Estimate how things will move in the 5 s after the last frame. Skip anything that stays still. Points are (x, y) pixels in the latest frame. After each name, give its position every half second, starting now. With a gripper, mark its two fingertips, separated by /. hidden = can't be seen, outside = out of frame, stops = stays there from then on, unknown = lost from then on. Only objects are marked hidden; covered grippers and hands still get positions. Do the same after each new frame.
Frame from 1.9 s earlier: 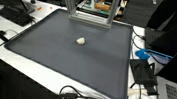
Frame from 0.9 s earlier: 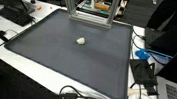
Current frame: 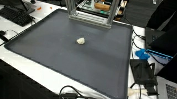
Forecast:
wooden roller with handle: (102, 5) (102, 3) (98, 1) (96, 3) (93, 6) (93, 11) (88, 21) (86, 26) (83, 30) (81, 34) (83, 34)
gripper: outside outside outside outside outside outside outside/(95, 3) (82, 8)/(89, 13) (79, 13)/(85, 19) (78, 16)/(83, 21) (80, 18)/(83, 24)

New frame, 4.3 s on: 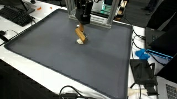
wooden roller with handle: (81, 33) (82, 34) (84, 35) (83, 36) (80, 37) (78, 39) (74, 40) (74, 40) (77, 40) (80, 39) (84, 38)
gripper: (78, 15)/(83, 21) (79, 17)/(83, 23) (81, 19)/(85, 25) (82, 21)/(86, 26) (78, 21)/(81, 27) (77, 23)/(79, 28) (73, 24)/(75, 29) (73, 24)/(75, 30) (76, 24)/(79, 30) (78, 24)/(81, 29) (81, 23)/(85, 29)

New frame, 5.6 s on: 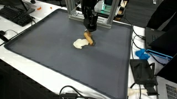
wooden roller with handle: (89, 37) (87, 36) (85, 35) (85, 36) (84, 36) (84, 37) (84, 39) (83, 39) (84, 40) (86, 41) (86, 42)
gripper: (86, 23)/(90, 28) (83, 22)/(90, 26) (80, 20)/(89, 23) (78, 21)/(89, 22) (79, 22)/(89, 22) (80, 24)/(90, 23) (79, 26)/(88, 24) (79, 27)/(87, 24) (80, 28)/(88, 25) (82, 30)/(90, 27) (83, 30)/(91, 28)

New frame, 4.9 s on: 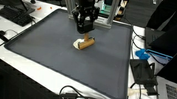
wooden roller with handle: (86, 42) (86, 41) (84, 40) (81, 36) (80, 34) (80, 35) (82, 37) (86, 42) (86, 43) (87, 43) (84, 41)
gripper: (83, 30)/(91, 28) (82, 30)/(90, 27) (80, 28)/(88, 26) (77, 26)/(85, 23) (75, 24)/(83, 22) (76, 25)/(84, 23) (78, 27)/(86, 25) (82, 31)/(90, 29) (82, 32)/(91, 30) (81, 31)/(91, 30) (79, 27)/(88, 29)

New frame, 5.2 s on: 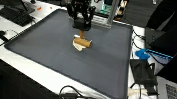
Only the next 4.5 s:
wooden roller with handle: (82, 40) (80, 40) (78, 41) (76, 42) (78, 41) (81, 39) (84, 37) (86, 36) (87, 35) (85, 33)
gripper: (76, 25)/(85, 28) (75, 25)/(81, 29) (75, 25)/(80, 30) (72, 26)/(77, 31) (74, 25)/(79, 30) (76, 24)/(82, 29) (79, 23)/(84, 28) (80, 23)/(86, 27) (81, 22)/(88, 26) (80, 20)/(86, 24)

